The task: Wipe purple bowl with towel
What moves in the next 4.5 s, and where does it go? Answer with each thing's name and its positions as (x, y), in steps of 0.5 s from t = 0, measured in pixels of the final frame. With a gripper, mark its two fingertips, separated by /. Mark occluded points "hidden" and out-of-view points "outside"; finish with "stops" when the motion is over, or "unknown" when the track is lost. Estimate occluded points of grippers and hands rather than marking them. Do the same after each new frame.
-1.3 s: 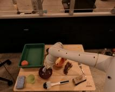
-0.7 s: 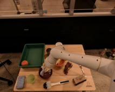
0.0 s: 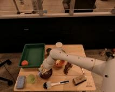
small gray-blue towel: (40, 73) (41, 73) (42, 73) (42, 71) (40, 73) (44, 74) (43, 72) (41, 71) (41, 73) (41, 75)
robot's right gripper: (41, 72)/(40, 71) (41, 73)/(41, 72) (44, 72)/(43, 71) (44, 70)/(43, 69) (42, 72)/(41, 71) (45, 73)/(45, 72) (46, 71)/(45, 70) (42, 70)/(42, 69) (41, 73)/(40, 72) (43, 75)/(43, 74)

